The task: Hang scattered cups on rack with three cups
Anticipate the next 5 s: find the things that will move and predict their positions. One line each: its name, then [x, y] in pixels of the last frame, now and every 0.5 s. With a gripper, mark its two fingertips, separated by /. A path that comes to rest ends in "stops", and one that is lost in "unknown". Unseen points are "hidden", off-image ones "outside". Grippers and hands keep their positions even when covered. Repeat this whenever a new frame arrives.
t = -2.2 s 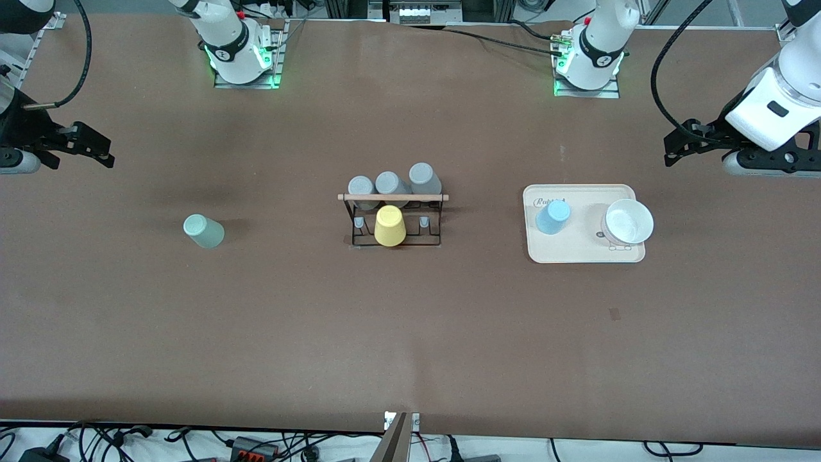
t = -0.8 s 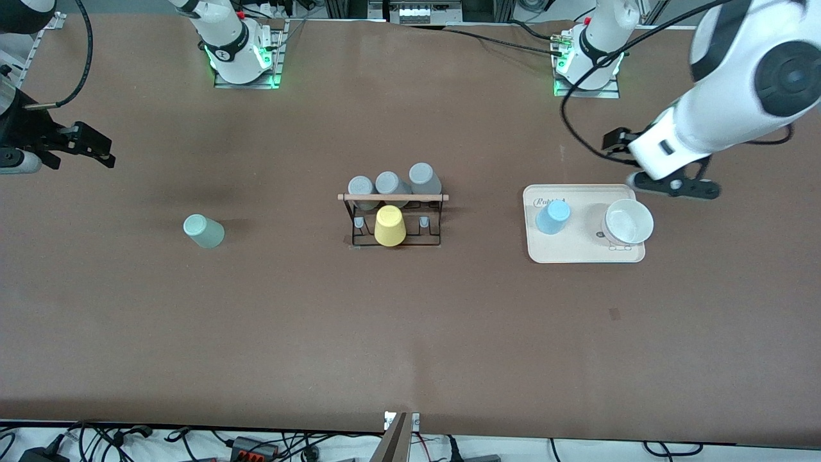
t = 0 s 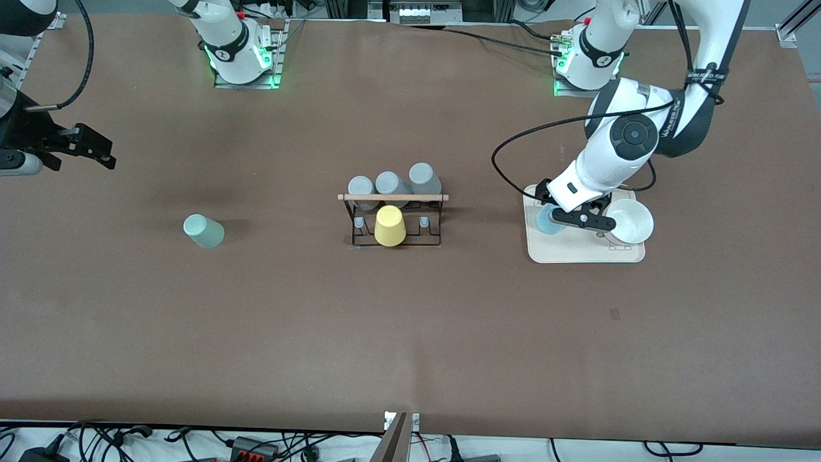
light blue cup: [553, 217] [553, 217] [553, 218] [555, 224] [557, 230] [497, 225] [435, 225] [430, 225] [425, 225] stops
robot's left gripper: [544, 201]/[581, 208] [539, 204]/[574, 211] [540, 211]/[573, 217] [545, 213]/[569, 217] [547, 220]/[573, 225] [470, 212]/[500, 214] [425, 215]/[453, 213] [417, 212]/[444, 210] [407, 217]/[434, 216] stops

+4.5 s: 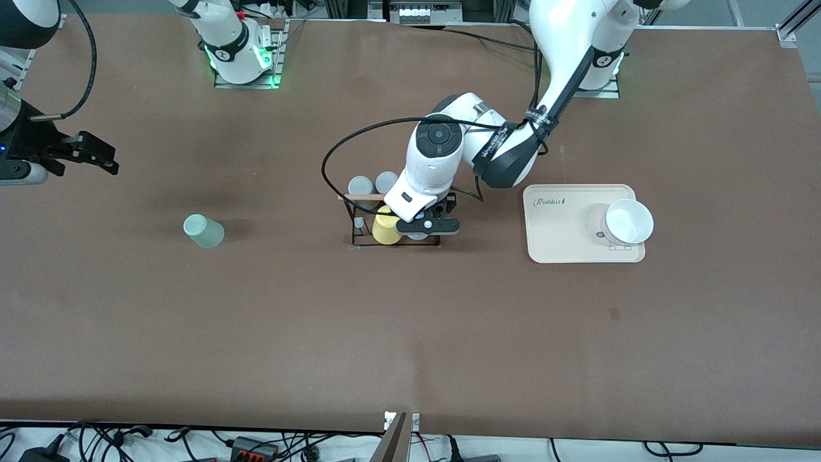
robot's left gripper: [405, 215]/[431, 215] [406, 216]/[433, 216] [400, 216]/[437, 216] [438, 188]/[482, 189] [565, 189]/[616, 194] [626, 171]/[676, 176] [645, 154]/[694, 156] [659, 157]/[711, 158] [654, 157]/[706, 158] stops
robot's right gripper: [65, 172]/[114, 171] [65, 172]/[115, 171] [69, 173]/[118, 172] [91, 190]/[138, 188] [119, 204]/[162, 201] [147, 226]/[186, 225] [159, 227]/[195, 227] [169, 229]/[204, 230] [173, 229]/[207, 230] [179, 227]/[212, 229] [186, 227]/[211, 228]

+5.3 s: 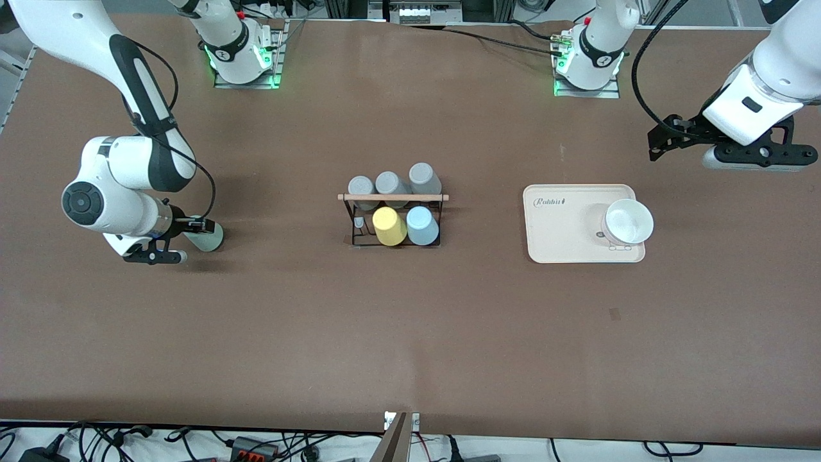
mint green cup: [203, 234] [216, 235] [269, 233] [324, 230] [351, 228] [356, 226] stops
robot's right gripper: [185, 228]/[209, 229] [187, 230]/[214, 229] [254, 225]/[282, 224] [306, 219]/[334, 219] [334, 218]/[361, 218] [338, 217]/[365, 217] [341, 218]/[367, 218] [341, 219]/[367, 219] [333, 223]/[371, 223] [297, 228]/[338, 232] [194, 239]/[237, 247]

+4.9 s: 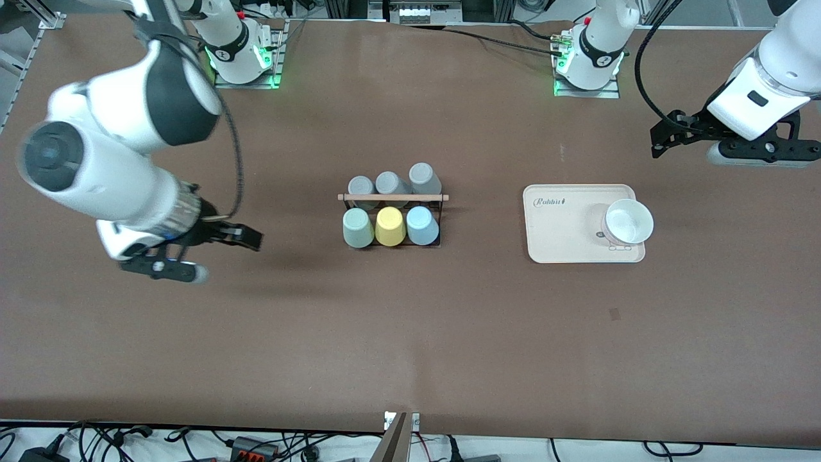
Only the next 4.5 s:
robot's right gripper: [211, 239]/[253, 246] [101, 227]/[148, 235] [33, 220]/[85, 222] [37, 199]/[88, 200] [51, 168]/[101, 169] [54, 169]/[105, 169] [49, 169]/[100, 170] [51, 168]/[102, 168] [51, 165]/[102, 165] [57, 162]/[108, 161]

